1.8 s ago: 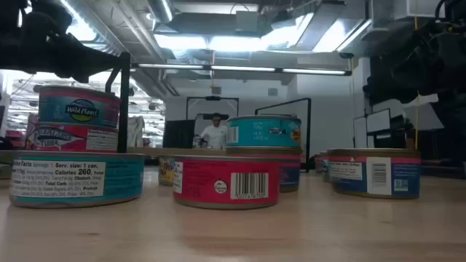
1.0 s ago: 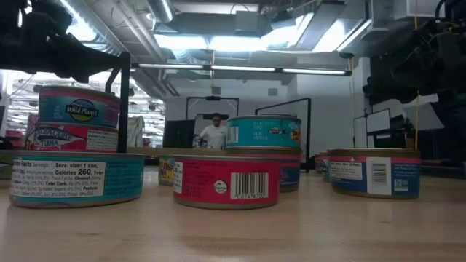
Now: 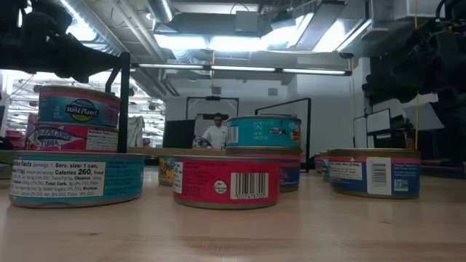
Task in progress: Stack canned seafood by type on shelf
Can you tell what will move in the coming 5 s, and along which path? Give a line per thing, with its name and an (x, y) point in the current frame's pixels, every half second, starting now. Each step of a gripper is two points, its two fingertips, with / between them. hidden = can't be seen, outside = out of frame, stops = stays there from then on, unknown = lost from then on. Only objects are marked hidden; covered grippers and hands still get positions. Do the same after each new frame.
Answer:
robot's left gripper: (122, 61)/(122, 61) (122, 61)/(122, 61) (122, 61)/(122, 61) (121, 37)/(121, 37) (120, 29)/(120, 28) stops
robot's right gripper: (366, 83)/(362, 90) (367, 80)/(362, 88) (372, 45)/(362, 57) (374, 57)/(358, 64) (393, 129)/(364, 126) (394, 163)/(363, 152) (389, 164)/(365, 154) (388, 170)/(369, 163) (382, 172)/(372, 168) (366, 164)/(365, 164) (357, 159)/(357, 159)

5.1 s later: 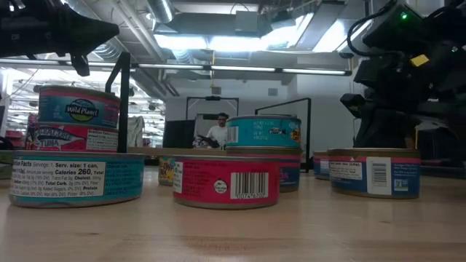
blue and pink tuna can: (344, 166) (344, 165) (340, 150) (329, 131) (299, 115) hidden hidden hidden hidden hidden hidden
robot's left gripper: (120, 29)/(120, 28) (114, 8)/(113, 6) (114, 7)/(113, 6) (117, 12)/(116, 10) (127, 13)/(126, 12) (131, 16)/(130, 15) (131, 16)/(130, 15) (131, 16)/(130, 15) (128, 1)/outside outside outside
robot's right gripper: (355, 158)/(355, 158) (352, 154)/(352, 154) (341, 125)/(341, 125) (328, 100)/(328, 100) (297, 92)/(297, 92) (279, 116)/(279, 116) (276, 123)/(276, 122) (275, 123)/(276, 121) (276, 103)/(277, 101) (277, 72)/(272, 75) (279, 67)/(273, 71)

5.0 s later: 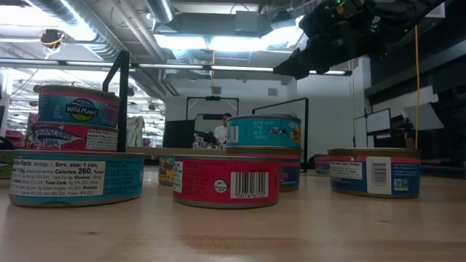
small teal can: (264, 132) (264, 132) (264, 132) (264, 132) (264, 132) (263, 133) (261, 134) (266, 134) (271, 132) (275, 125) (265, 128)
robot's left gripper: outside outside (274, 58)/(259, 59) (241, 101)/(219, 106) (243, 121)/(221, 129) (241, 127)/(231, 133) (246, 127)/(246, 127) (253, 124)/(253, 124) (267, 116)/(267, 116) (275, 111)/(275, 111) (269, 116)/(269, 116)

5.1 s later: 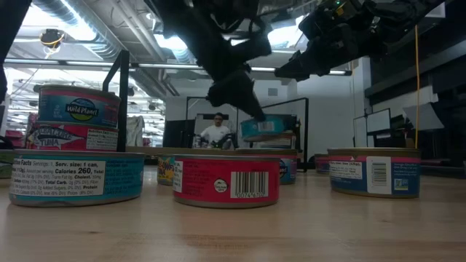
small teal can: (263, 130) (254, 134) (246, 139) (239, 143) (239, 143) (239, 143) (239, 143) hidden hidden (239, 143) (239, 143)
robot's left gripper: (264, 120)/(264, 120) (250, 129)/(250, 129) (243, 134)/(243, 134) (250, 126)/(250, 129) (277, 94)/(276, 96) (262, 109)/(258, 110) (257, 130)/(253, 135) (251, 148)/(246, 154) (255, 153)/(249, 160) (254, 155)/(254, 155) (259, 150)/(259, 150)
robot's right gripper: (280, 70)/(274, 74) (280, 70)/(274, 74) (280, 70)/(274, 74) (280, 71)/(274, 75) (284, 77)/(278, 81) (284, 77)/(278, 81) (282, 81)/(277, 84) (282, 81)/(277, 85) (281, 86)/(277, 91) (289, 78)/(279, 88) (314, 91)/(290, 91)

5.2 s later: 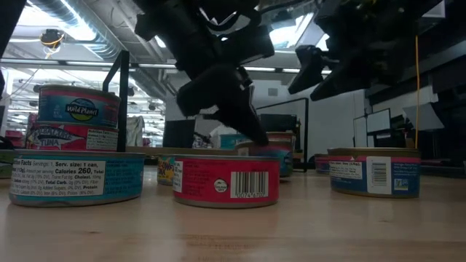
blue and pink tuna can: (264, 159) (273, 151) (280, 147) (282, 146) (282, 145) (284, 145) (286, 144) (281, 120) (277, 104) (278, 116) (277, 118)
robot's left gripper: (266, 142)/(266, 142) (280, 126)/(280, 126) (287, 119)/(287, 119) (288, 119)/(288, 119) (288, 119)/(288, 119) (291, 116)/(291, 116) (289, 114)/(294, 111) (282, 50)/(288, 42) (270, 21)/(275, 13) (269, 24)/(274, 16) (268, 26)/(273, 19)
robot's right gripper: (310, 98)/(289, 93) (320, 111)/(298, 99) (316, 130)/(296, 115) (315, 132)/(295, 117) (311, 136)/(291, 120) (305, 147)/(288, 130) (304, 146)/(291, 133) (297, 117)/(287, 105) (288, 105)/(283, 94) (282, 116)/(279, 106) (282, 122)/(278, 111)

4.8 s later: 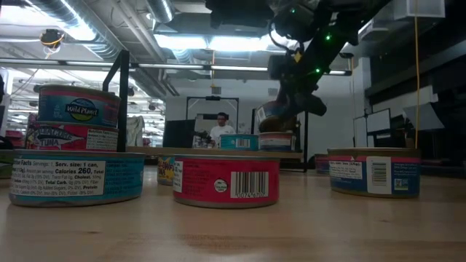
robot's left gripper: (269, 25)/(274, 17) (267, 28)/(272, 20) (267, 28)/(272, 20) (267, 28)/(272, 20) (267, 26)/(272, 19) (271, 1)/outside (245, 15)/(240, 0) (223, 109)/(215, 109) (219, 139)/(218, 142) (216, 140)/(217, 141) (207, 157)/(207, 160)
robot's right gripper: (281, 120)/(277, 110) (282, 123)/(277, 111) (284, 127)/(277, 112) (290, 131)/(281, 115) (294, 116)/(285, 104) (311, 113)/(299, 107) (311, 103)/(294, 108) (313, 96)/(295, 106) (314, 90)/(296, 103) stops

